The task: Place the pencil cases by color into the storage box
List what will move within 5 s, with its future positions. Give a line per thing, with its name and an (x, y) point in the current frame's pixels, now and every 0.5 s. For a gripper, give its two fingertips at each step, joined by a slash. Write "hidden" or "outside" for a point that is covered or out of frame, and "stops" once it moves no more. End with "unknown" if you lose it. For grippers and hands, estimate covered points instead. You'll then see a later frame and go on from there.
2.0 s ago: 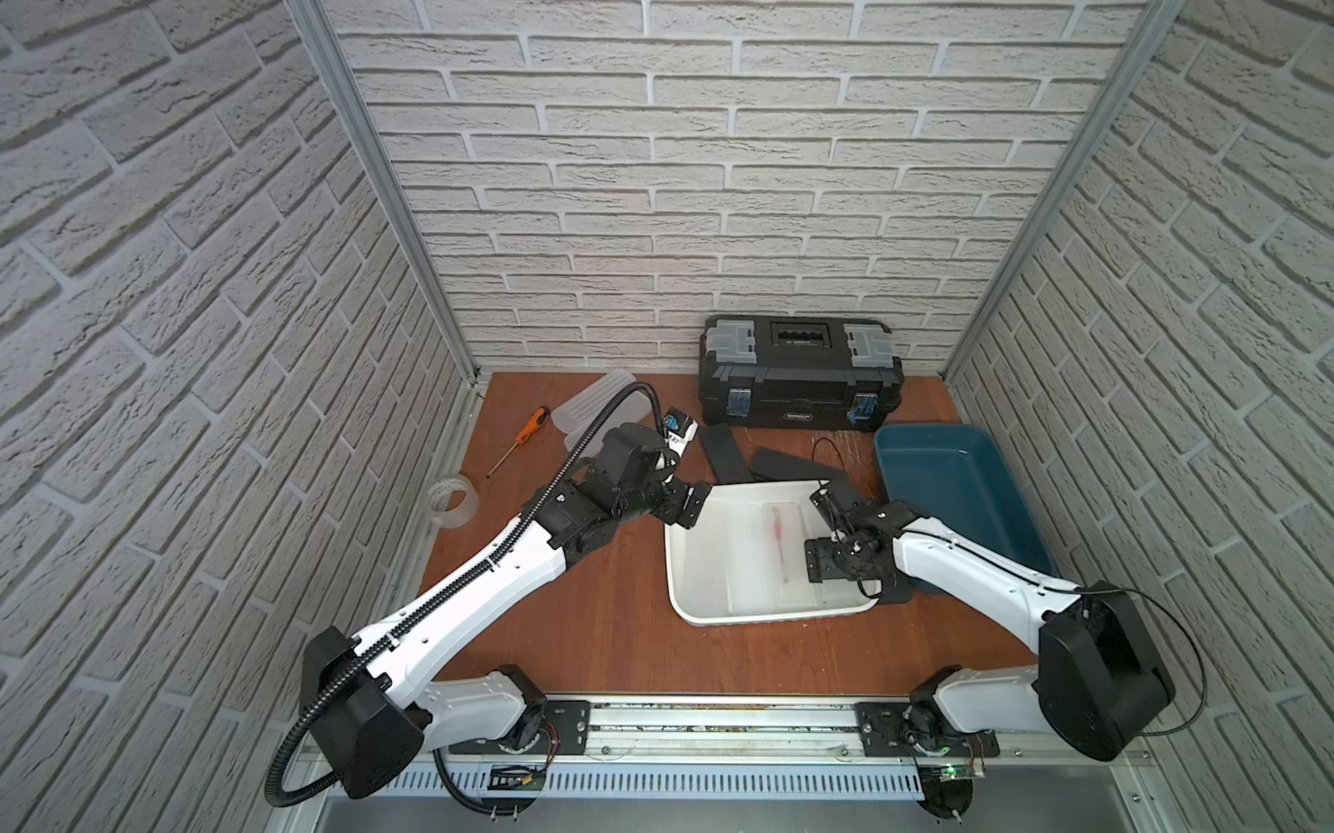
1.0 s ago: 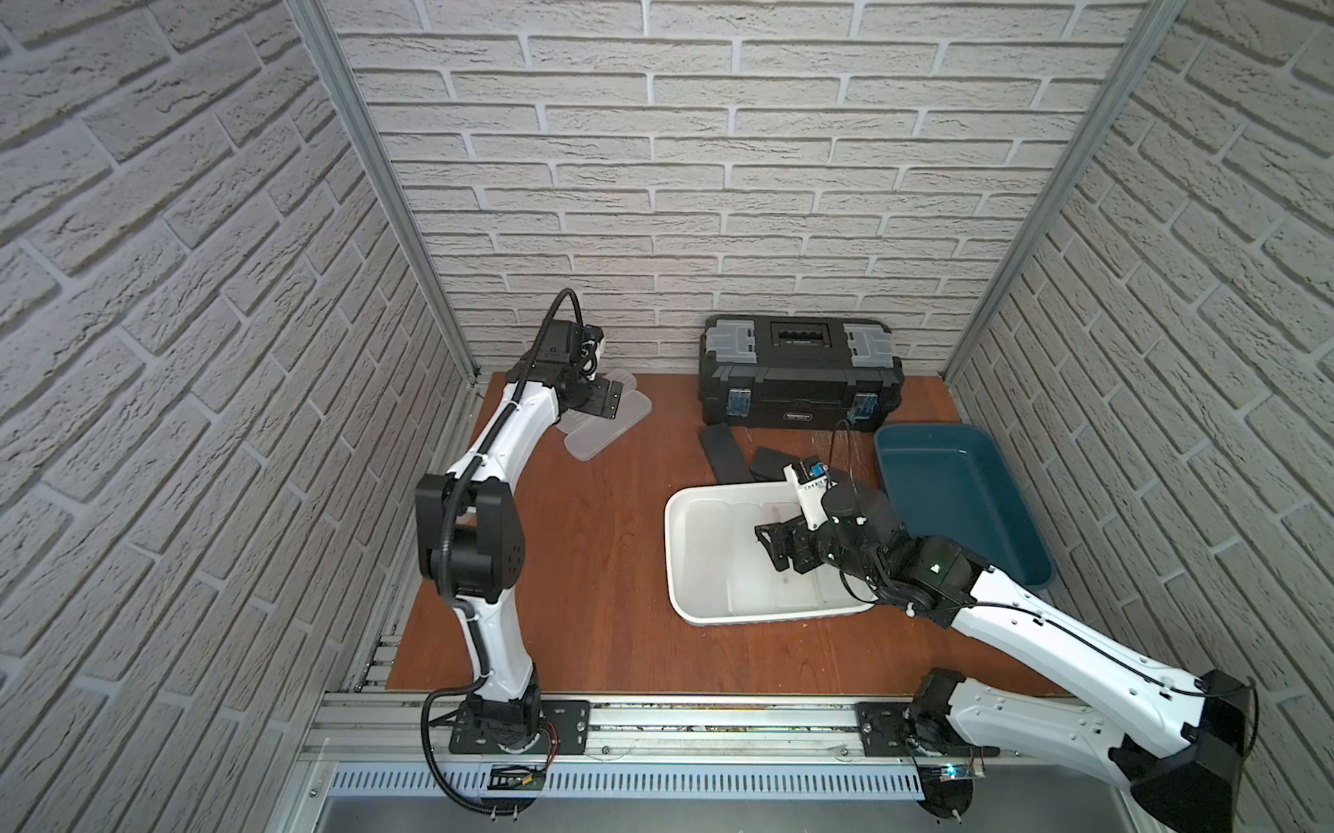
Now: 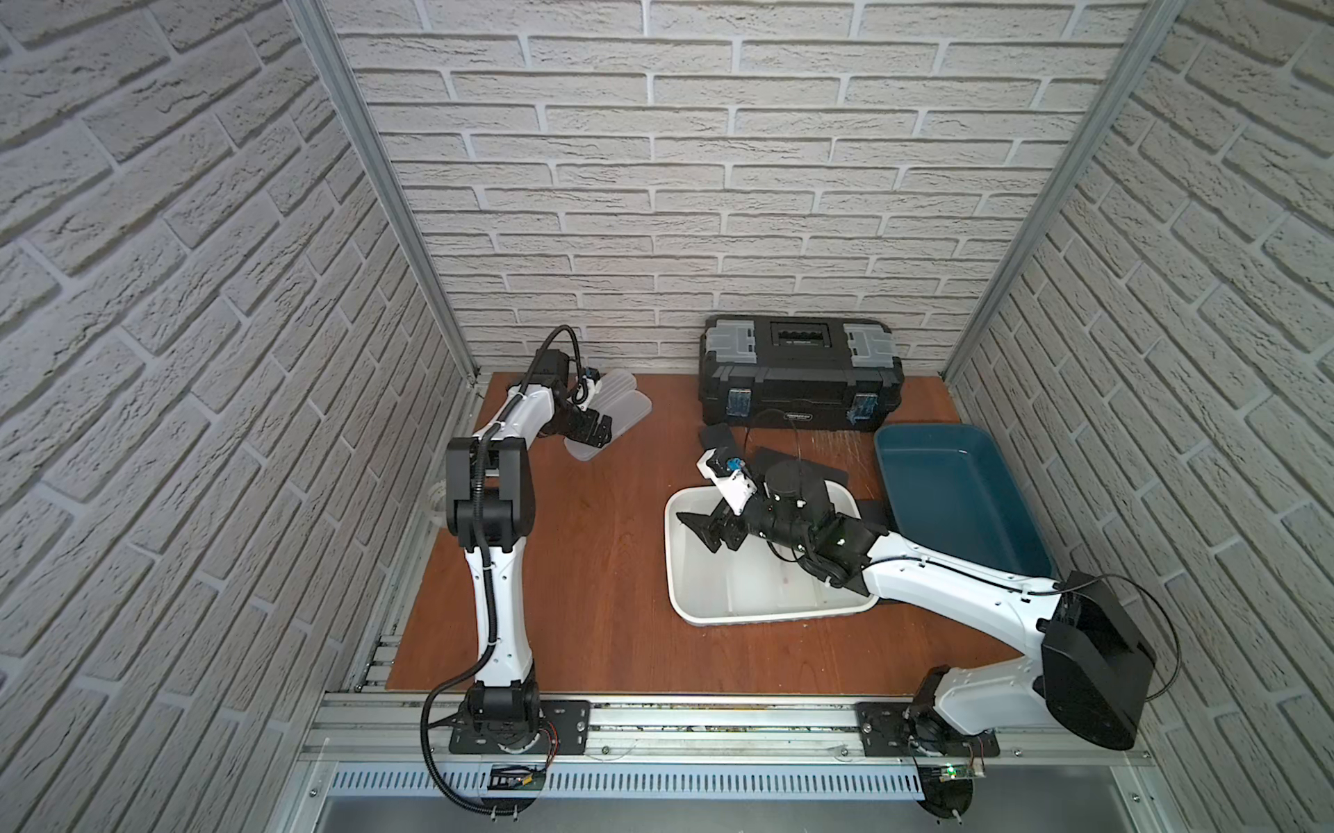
translucent white pencil case: (609, 425) (609, 425) (609, 425) (617, 427) (623, 454) (638, 494) (634, 492) (626, 483) (621, 488) (612, 518) (617, 533)
robot's left gripper: (573, 426)/(611, 434) (573, 430)/(610, 438) (573, 435)/(610, 444) (586, 438)/(615, 448) (595, 474)/(628, 481) (609, 519)/(647, 523) (598, 499)/(643, 507) (605, 475)/(648, 484) (610, 476)/(644, 480) (597, 522)/(633, 515) (590, 496)/(637, 485)
robot's right gripper: (678, 516)/(706, 477) (676, 519)/(703, 479) (674, 519)/(700, 479) (676, 521)/(702, 482) (701, 521)/(729, 481) (705, 524)/(734, 487) (711, 522)/(742, 487) (709, 523)/(740, 488) (709, 523)/(740, 489) (708, 523)/(739, 491) (693, 506)/(732, 483)

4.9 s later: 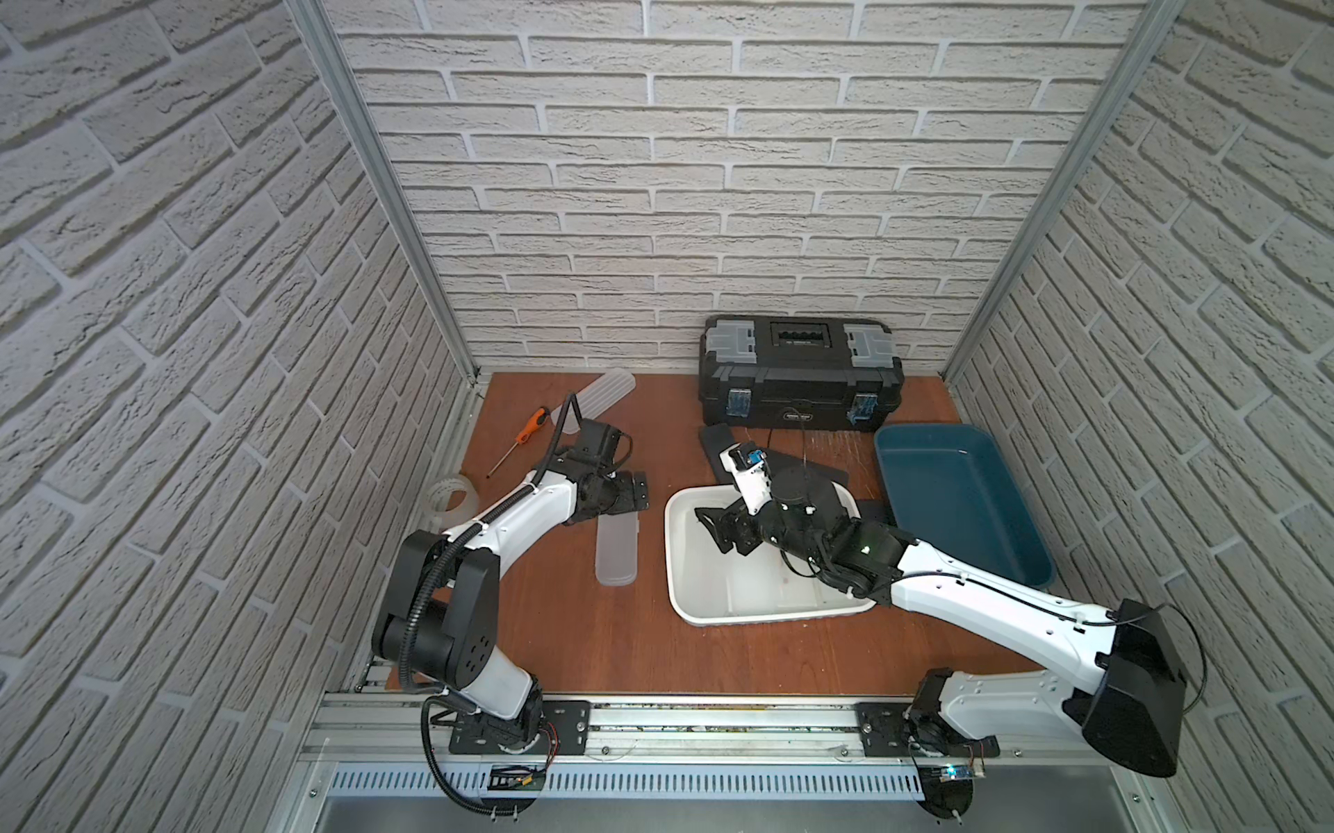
translucent white pencil case: (617, 533) (617, 533) (617, 533) (617, 533) (617, 533) (617, 533) (617, 533) (614, 533) (601, 513) (647, 490) (750, 500)
robot's left gripper: (596, 507)/(642, 495) (502, 482)/(554, 459) (438, 495)/(493, 459) (414, 511)/(470, 471) (416, 507)/(471, 467) (421, 506)/(475, 467) (422, 503)/(475, 464) (424, 504)/(476, 465) (423, 504)/(474, 465) (442, 495)/(490, 458) (519, 476)/(570, 456)
robot's right gripper: (696, 511)/(733, 485) (643, 504)/(688, 490) (583, 546)/(628, 539) (593, 544)/(638, 541) (598, 537)/(641, 537) (596, 543)/(638, 541) (595, 546)/(635, 542) (595, 547)/(634, 541) (586, 531)/(627, 521) (624, 505)/(668, 496) (735, 523)/(780, 516)

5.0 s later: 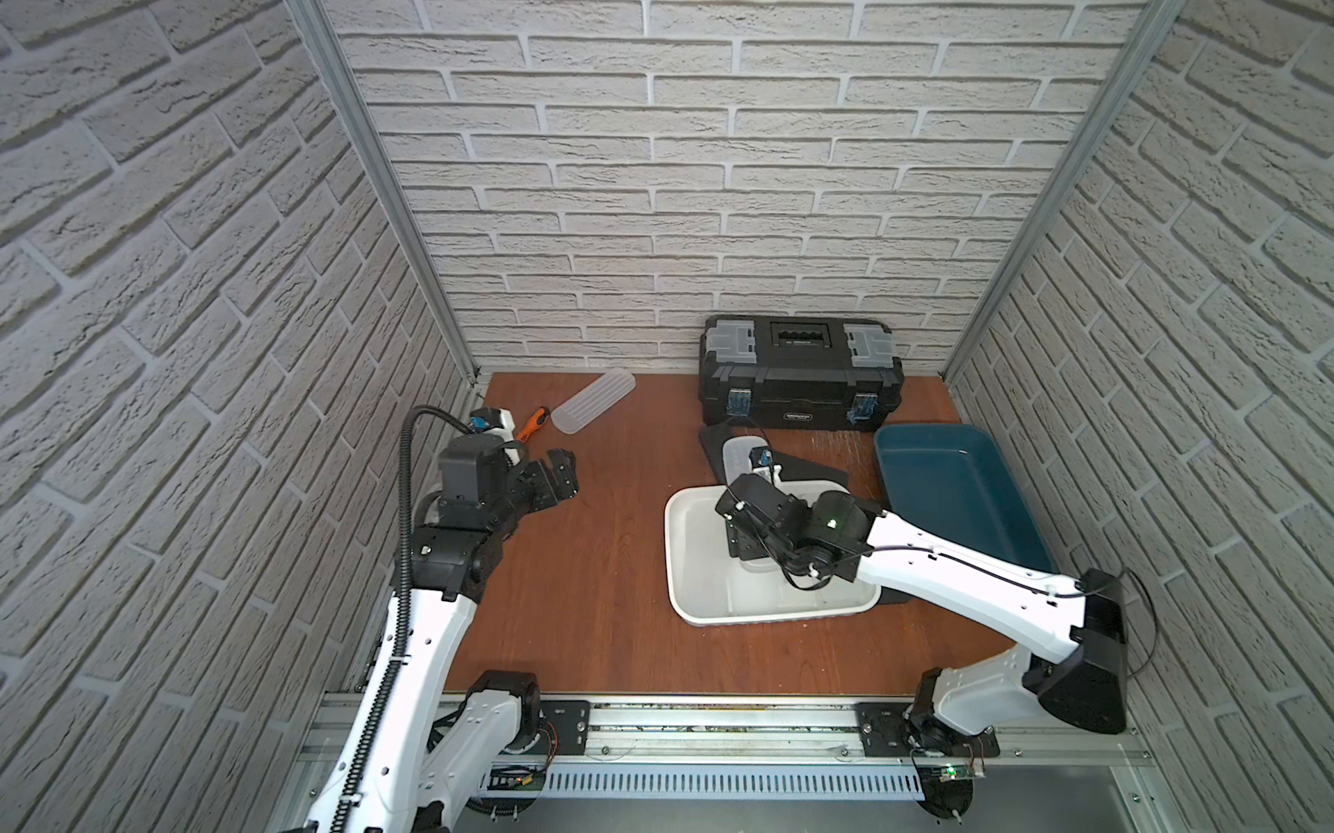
translucent white pencil case: (750, 500) (789, 526) (795, 539) stops
robot's left gripper: (519, 476)/(569, 456) (584, 476)/(638, 472) (599, 474)/(653, 474) (600, 475)/(654, 476) (599, 476)/(654, 477) (595, 468)/(651, 468) (563, 439)/(621, 433) (562, 378)/(612, 384) (539, 391)/(577, 390) (562, 383)/(597, 394) (563, 382)/(595, 397)
robot's right gripper: (734, 523)/(780, 516) (780, 550)/(825, 544) (778, 560)/(821, 555) (773, 564)/(815, 558) (773, 569)/(814, 564) (775, 570)/(820, 563) (779, 546)/(829, 538) (772, 541)/(817, 522) (736, 537)/(772, 507) (694, 554)/(721, 511) (674, 550)/(699, 505)

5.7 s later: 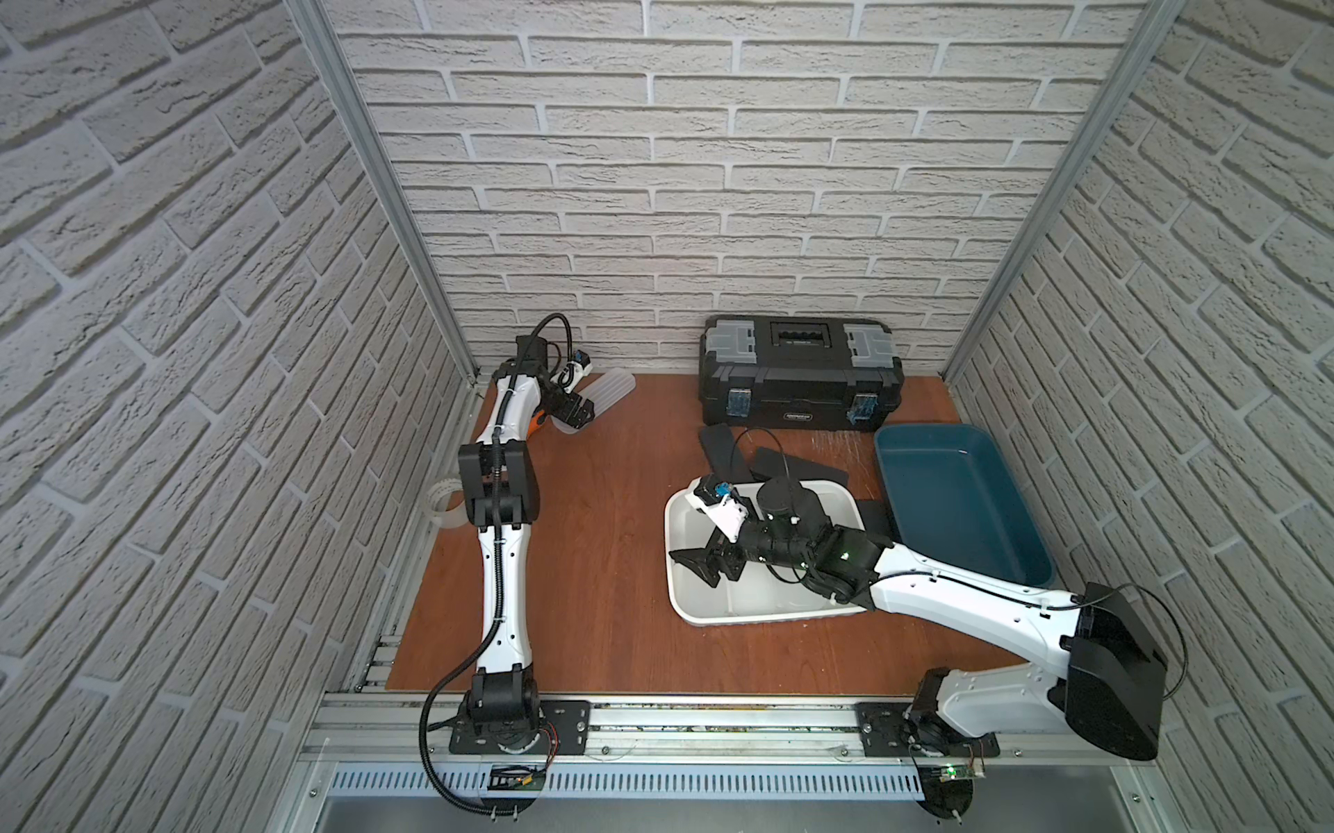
translucent white pencil case: (594, 400) (601, 400) (613, 411) (616, 445) (614, 489) (613, 525) stops
robot's left gripper: (564, 395)/(595, 410) (575, 399)/(600, 412) (600, 410)/(627, 419) (603, 469)/(635, 471) (596, 540)/(632, 536) (587, 558)/(634, 547) (497, 533)/(547, 504) (450, 557)/(500, 517) (442, 547)/(500, 514) (524, 505)/(579, 517) (556, 502)/(603, 531)
robot's right gripper: (671, 555)/(694, 510) (673, 554)/(697, 510) (704, 550)/(732, 505) (730, 556)/(760, 515) (734, 527)/(774, 505) (706, 523)/(753, 508) (632, 489)/(683, 480) (577, 507)/(626, 503) (585, 520)/(632, 518) stops

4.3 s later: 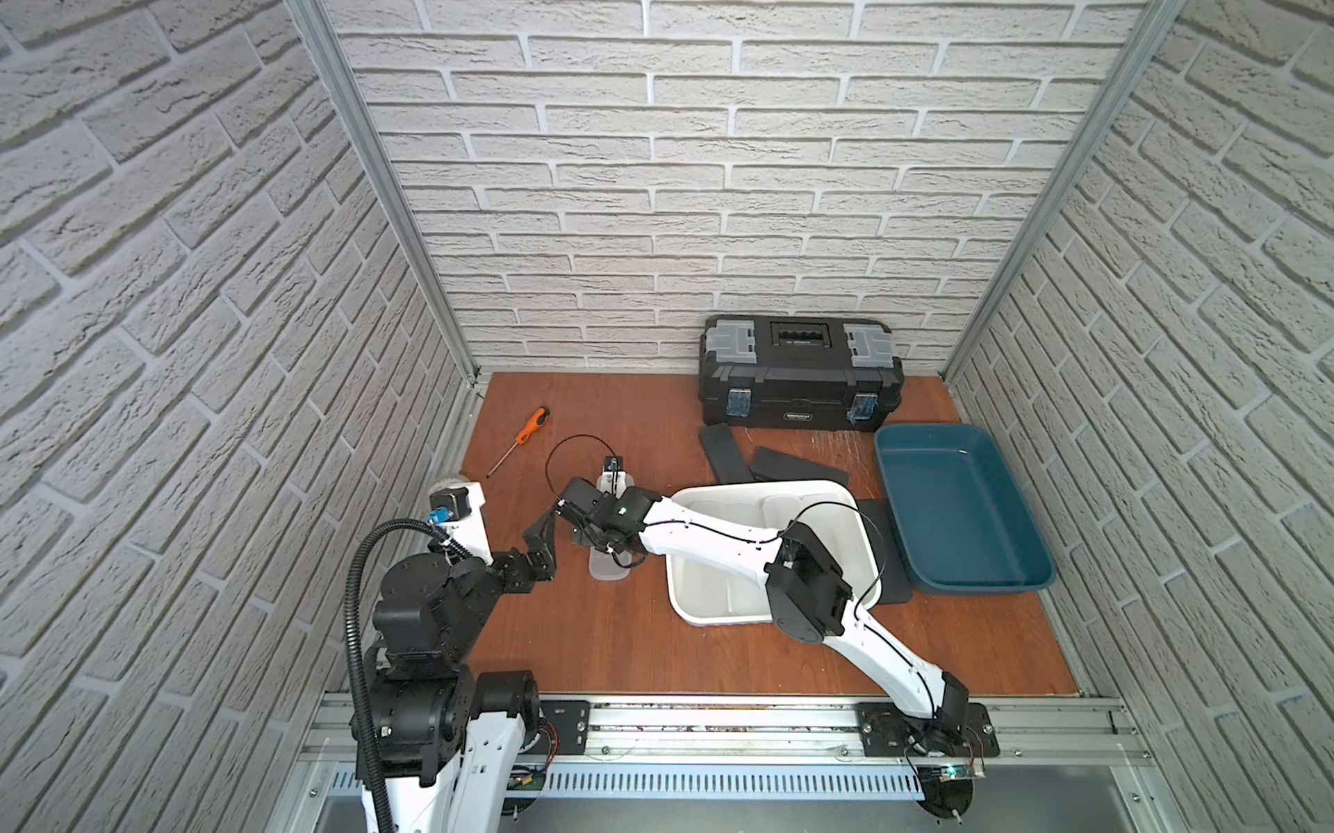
translucent white pencil case: (613, 525) (613, 525) (613, 525) (613, 525) (609, 525) (606, 526) (602, 527) (601, 494) (658, 483) (729, 504) (764, 533)
robot's left gripper: (490, 517)/(549, 510) (548, 503)/(597, 528) (560, 501)/(606, 534) (557, 496)/(604, 527) (553, 493)/(601, 520) (544, 488)/(593, 509) (528, 465)/(579, 475) (519, 444)/(569, 447) (533, 426)/(578, 427) (587, 451)/(628, 455) (615, 465)/(658, 473)
robot's right gripper: (587, 519)/(634, 518) (590, 519)/(637, 520) (593, 528)/(638, 528) (591, 541)/(637, 535) (594, 544)/(636, 539) (596, 549)/(635, 542) (589, 547)/(628, 537) (580, 515)/(623, 504) (655, 490)/(699, 484) (730, 539)/(774, 532) (755, 561)/(799, 554)

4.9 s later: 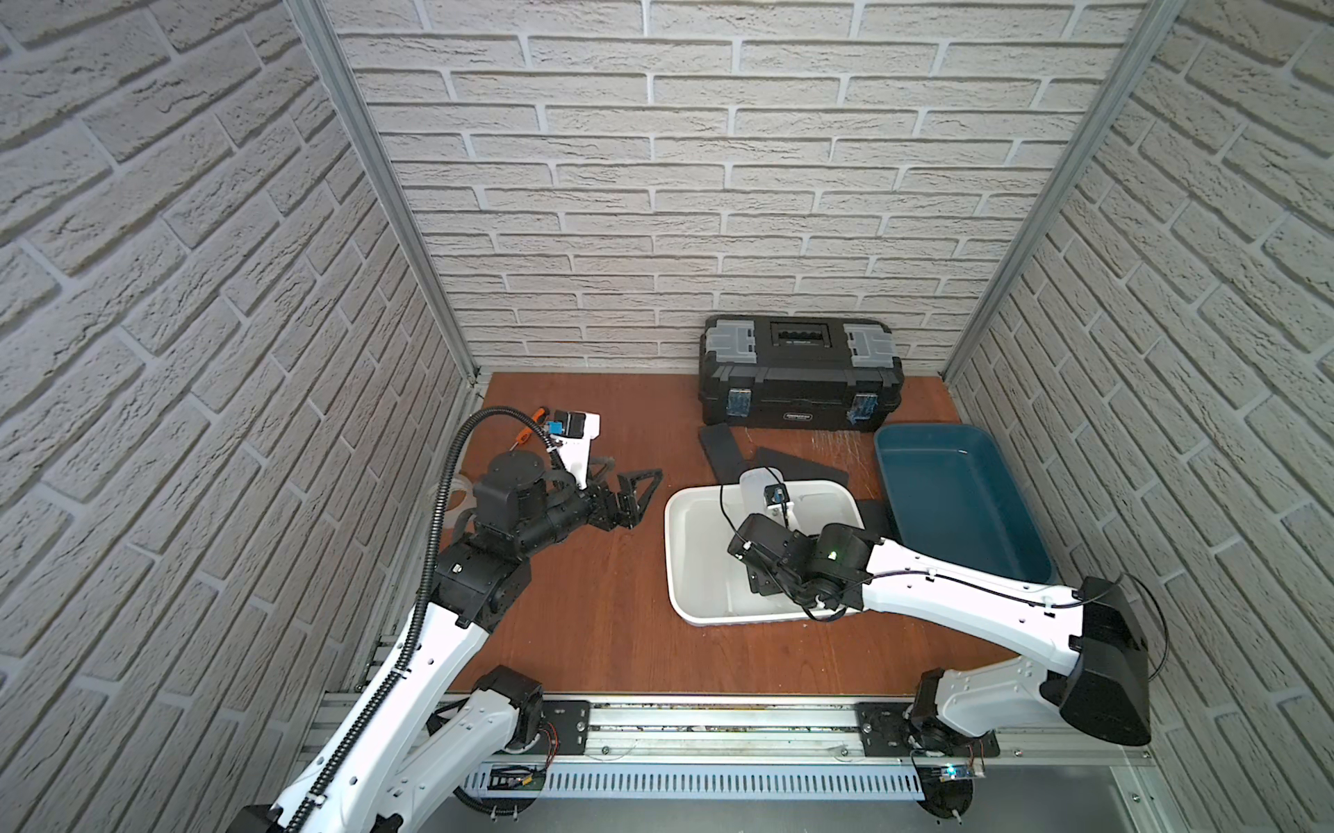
translucent white pencil case: (794, 550) (794, 550) (794, 550) (794, 550) (794, 550) (794, 550) (794, 550) (783, 549) (741, 548) (718, 548) (715, 548)
translucent white pencil case: (765, 531) (757, 548) (750, 552) (750, 552) (750, 552) (750, 552) (750, 552) (739, 551) (698, 548) (674, 546) (671, 546)
white storage box: (773, 552) (773, 552) (773, 552) (773, 552) (773, 552) (773, 552) (773, 552) (761, 551) (715, 550) (691, 548) (688, 548)
robot's left gripper: (615, 465)/(657, 473) (614, 462)/(657, 471) (615, 464)/(658, 473) (614, 464)/(658, 473) (614, 465)/(658, 471) (623, 509)/(671, 512) (628, 534)/(676, 537) (620, 529)/(667, 527) (583, 523)/(629, 512) (527, 520)/(571, 495) (563, 493)/(611, 477)
robot's right gripper: (756, 560)/(799, 552) (748, 573)/(791, 565) (743, 579)/(785, 572) (729, 583)/(773, 575) (743, 548)/(795, 542) (798, 513)/(850, 514) (804, 525)/(855, 522) (808, 524)/(859, 521) (806, 519)/(857, 515) (805, 522)/(855, 516) (782, 533)/(827, 531)

